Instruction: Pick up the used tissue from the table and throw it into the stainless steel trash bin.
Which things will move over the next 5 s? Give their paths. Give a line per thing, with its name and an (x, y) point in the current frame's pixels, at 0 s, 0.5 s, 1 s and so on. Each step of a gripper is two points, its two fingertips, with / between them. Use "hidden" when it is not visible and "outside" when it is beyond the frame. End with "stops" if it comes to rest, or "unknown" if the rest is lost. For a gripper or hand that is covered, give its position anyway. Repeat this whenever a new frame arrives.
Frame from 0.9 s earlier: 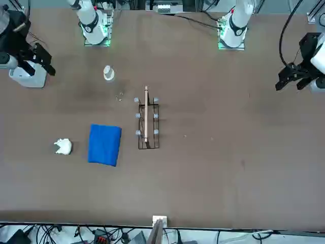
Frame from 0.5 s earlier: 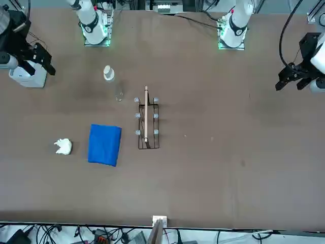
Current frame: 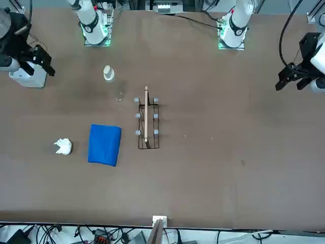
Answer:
crumpled white tissue: (63, 146) (63, 146) (63, 146) (63, 146) (63, 146) (64, 146) (64, 146) (62, 146) (45, 133) (29, 110) (17, 81)
left gripper: (53, 75)/(32, 74) (56, 96)/(37, 95) (59, 115)/(41, 119) (63, 135)/(46, 142) (69, 142)/(58, 151) (73, 142)/(66, 151) (73, 141)/(68, 150) (70, 142)/(66, 149) (52, 129)/(47, 138) (35, 106)/(28, 116) (23, 79)/(16, 86)

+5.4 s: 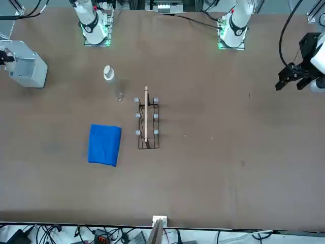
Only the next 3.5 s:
left gripper: (14, 59)/(6, 63) (19, 58)/(11, 64) (20, 63)/(11, 70) (17, 76)/(7, 81) (14, 90)/(2, 92) (20, 93)/(6, 95) (36, 87)/(18, 90) (51, 81)/(30, 85)

